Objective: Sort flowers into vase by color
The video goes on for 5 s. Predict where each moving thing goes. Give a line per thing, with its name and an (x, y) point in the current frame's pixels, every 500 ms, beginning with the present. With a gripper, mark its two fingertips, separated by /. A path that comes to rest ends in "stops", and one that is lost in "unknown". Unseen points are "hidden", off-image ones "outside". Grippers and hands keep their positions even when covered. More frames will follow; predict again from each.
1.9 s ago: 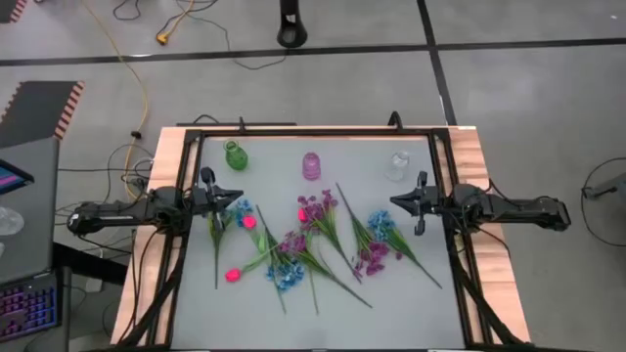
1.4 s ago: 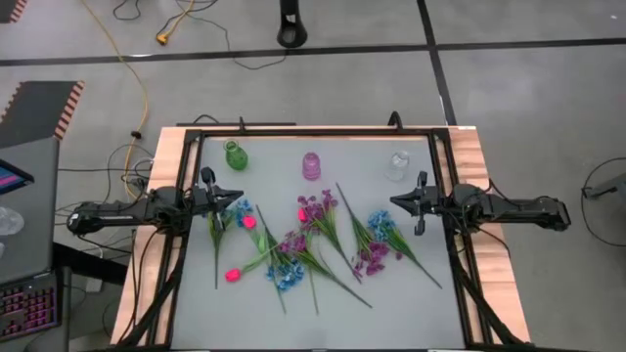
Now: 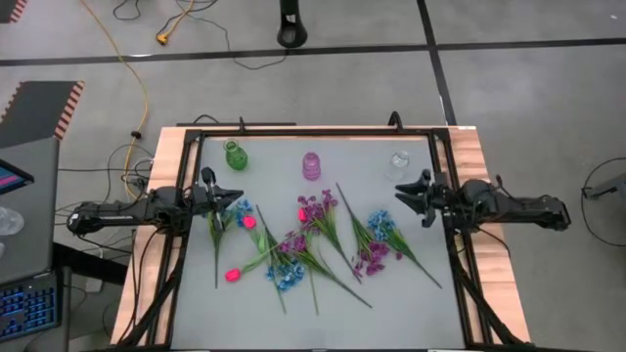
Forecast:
blue flower bunch: (396, 242) (396, 242) (396, 242) (396, 242) (396, 242) (396, 242) (397, 243) (401, 220) (408, 180) (415, 141) (425, 117)
robot's right gripper: (396, 194)/(396, 187) (397, 208)/(395, 196) (398, 229)/(404, 219) (400, 243)/(408, 233) (396, 247)/(405, 237) (398, 247)/(404, 239) (401, 244)/(401, 243) (401, 241)/(402, 240) (385, 213)/(386, 212) (399, 153)/(400, 152) (424, 124)/(425, 123)

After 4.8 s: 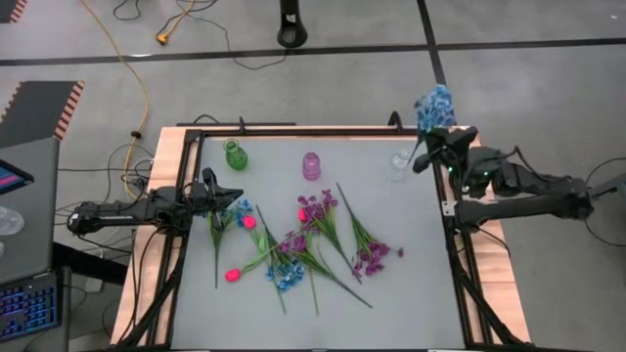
blue flower bunch: (430, 119) (418, 114) (412, 111) (408, 113) (406, 115) (405, 118) (407, 122) (405, 134) stops
robot's right gripper: (421, 128)/(423, 127) (412, 122)/(414, 121) (409, 119)/(410, 119) (403, 122)/(405, 121) (403, 121)/(406, 120) (404, 126)/(407, 125) (404, 129)/(409, 126) (404, 155)/(416, 147) (399, 184)/(407, 178) (396, 194)/(402, 186) (392, 200)/(397, 191)

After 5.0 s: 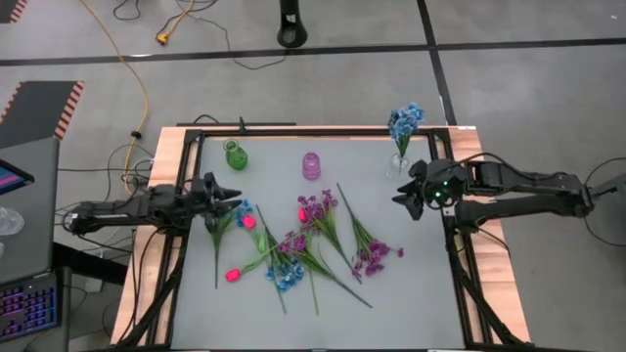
blue flower bunch: (223, 229) (223, 229) (223, 229) (222, 228) (225, 224) (242, 202) (259, 181) (283, 173) (318, 186) (339, 195) (345, 196)
robot's left gripper: (241, 195)/(242, 202) (226, 225)/(229, 228) (221, 234)/(228, 236) (215, 244)/(223, 246) (213, 240)/(220, 242) (219, 240)/(219, 240) (248, 207)/(248, 207) (294, 182)/(294, 183) (328, 200)/(328, 200) (349, 213)/(349, 213) (349, 211)/(349, 214)
robot's right gripper: (392, 200)/(397, 191) (387, 206)/(393, 197) (383, 211)/(389, 202) (379, 211)/(385, 202) (379, 210)/(385, 202) (379, 210)/(385, 201) (367, 206)/(373, 197) (347, 190)/(351, 182) (342, 197)/(343, 187) (337, 215)/(338, 204) (338, 211)/(338, 210)

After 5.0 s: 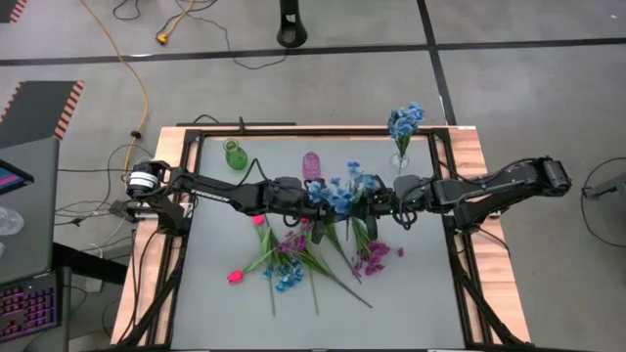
blue flower bunch: (345, 196) (365, 181) (397, 153) (411, 134) (413, 120) (407, 120) (403, 124) (399, 127) (396, 134) (394, 145) (393, 151)
robot's left gripper: (349, 211)/(349, 214) (345, 213)/(345, 220) (341, 208)/(342, 216) (341, 208)/(342, 216) (341, 208)/(342, 216) (341, 208)/(342, 216) (341, 208)/(342, 216) (341, 208)/(342, 216) (341, 208)/(342, 216) (341, 209)/(342, 217) (333, 213)/(333, 221)
robot's right gripper: (338, 211)/(338, 210) (354, 198)/(354, 197) (386, 156)/(387, 155) (406, 135)/(408, 134) (409, 123)/(410, 123) (404, 124)/(405, 123) (400, 127)/(401, 127) (397, 131)/(399, 129) (396, 136)/(402, 132) (407, 156)/(418, 149) (415, 179)/(425, 171)

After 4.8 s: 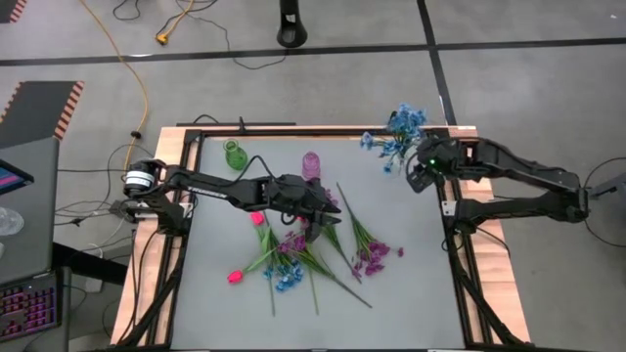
purple flower bunch: (367, 241) (367, 241) (367, 241) (367, 240) (366, 240) (366, 240) (369, 241) (371, 242) (364, 240) (352, 239) (346, 243)
robot's left gripper: (340, 212)/(340, 220) (324, 214)/(324, 222) (310, 217)/(309, 226) (309, 216)/(308, 225) (309, 216)/(308, 225) (309, 216)/(308, 225) (309, 211)/(309, 220) (315, 206)/(314, 215) (322, 201)/(321, 215) (323, 206)/(321, 220) (323, 210)/(320, 224)
robot's right gripper: (415, 168)/(425, 159) (412, 189)/(421, 181) (394, 208)/(402, 201) (370, 225)/(377, 218) (355, 234)/(362, 227) (357, 236)/(363, 229) (360, 235)/(361, 234) (363, 235)/(364, 233) (354, 231)/(355, 230) (340, 226)/(340, 224) (330, 234)/(331, 233)

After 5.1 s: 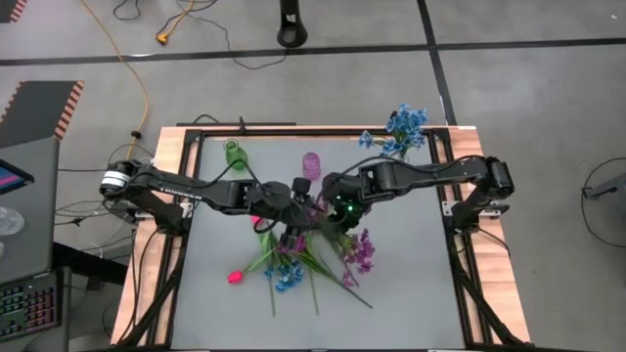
purple flower bunch: (344, 243) (339, 244) (334, 242) (335, 238) (336, 235) (329, 231) (303, 205) (263, 176) (245, 151) (230, 128) (228, 115)
robot's left gripper: (323, 212)/(320, 226) (323, 213)/(319, 227) (323, 214)/(320, 225) (321, 221)/(320, 221) (320, 226)/(320, 226) (311, 227)/(311, 228) (286, 212)/(286, 212) (263, 192)/(263, 192) (250, 164)/(250, 164) (245, 135)/(245, 135) (239, 111)/(239, 111)
robot's right gripper: (330, 235)/(331, 234) (327, 236)/(329, 235) (319, 234)/(320, 234) (318, 233)/(321, 233) (319, 236)/(321, 235) (317, 234)/(323, 231) (330, 198)/(333, 190) (349, 190)/(351, 181) (352, 200)/(354, 192) (348, 201)/(349, 193) (343, 206)/(344, 198)

